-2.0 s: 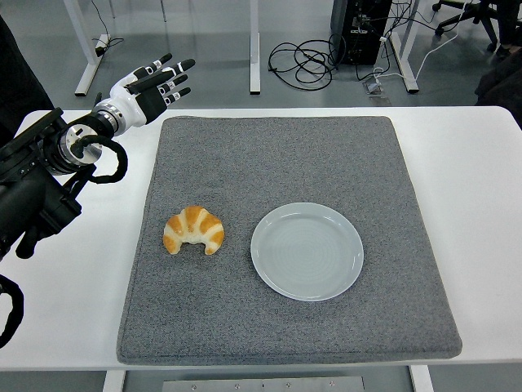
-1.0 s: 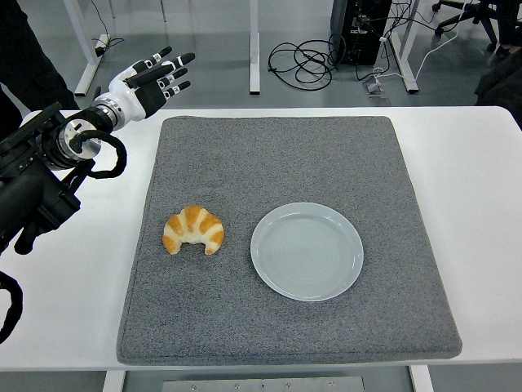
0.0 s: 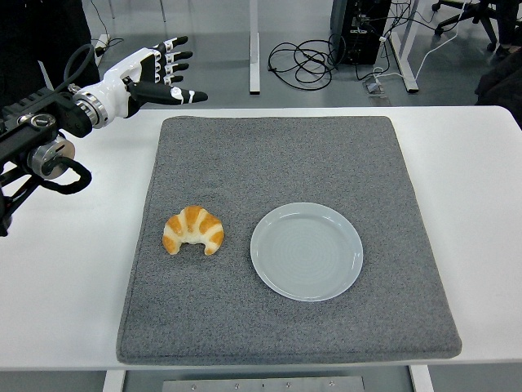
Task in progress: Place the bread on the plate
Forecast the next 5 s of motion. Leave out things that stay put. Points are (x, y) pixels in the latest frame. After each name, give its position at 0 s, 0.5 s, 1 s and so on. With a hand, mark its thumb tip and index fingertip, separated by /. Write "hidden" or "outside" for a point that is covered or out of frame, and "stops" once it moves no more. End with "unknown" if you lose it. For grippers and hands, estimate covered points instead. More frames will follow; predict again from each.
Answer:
croissant bread: (193, 229) (193, 229) (193, 229) (193, 229) (193, 229) (193, 229) (193, 229) (193, 229) (193, 229) (192, 227) (195, 195)
white and black robot hand: (206, 97)/(187, 38) (183, 180)/(202, 110) (160, 190)/(194, 116) (150, 219)/(197, 151) (160, 249)/(209, 186) (180, 252)/(228, 192) (190, 251)/(236, 190) (192, 254)/(237, 195) (193, 252)/(238, 196) (199, 245)/(233, 206) (206, 209)/(228, 191)

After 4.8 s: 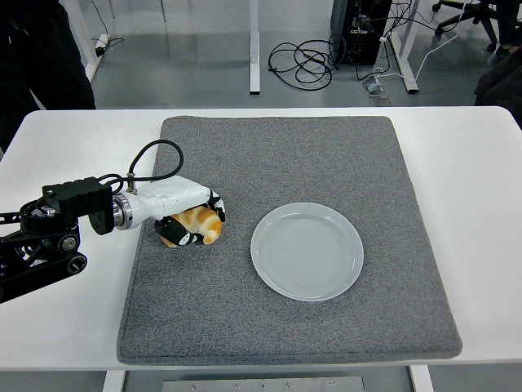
croissant bread: (191, 224) (202, 156) (208, 122) (245, 128) (311, 175) (323, 212) (311, 240) (302, 248) (295, 246) stops
white and black robot hand: (201, 238)/(223, 220) (211, 172)/(235, 153) (220, 139)/(245, 118) (257, 145)/(282, 126) (321, 191)/(348, 177) (331, 227)/(358, 217) (319, 254)/(345, 244) (309, 262)/(334, 252) (295, 261)/(349, 225) (299, 199)/(356, 133) (262, 135)/(279, 63)

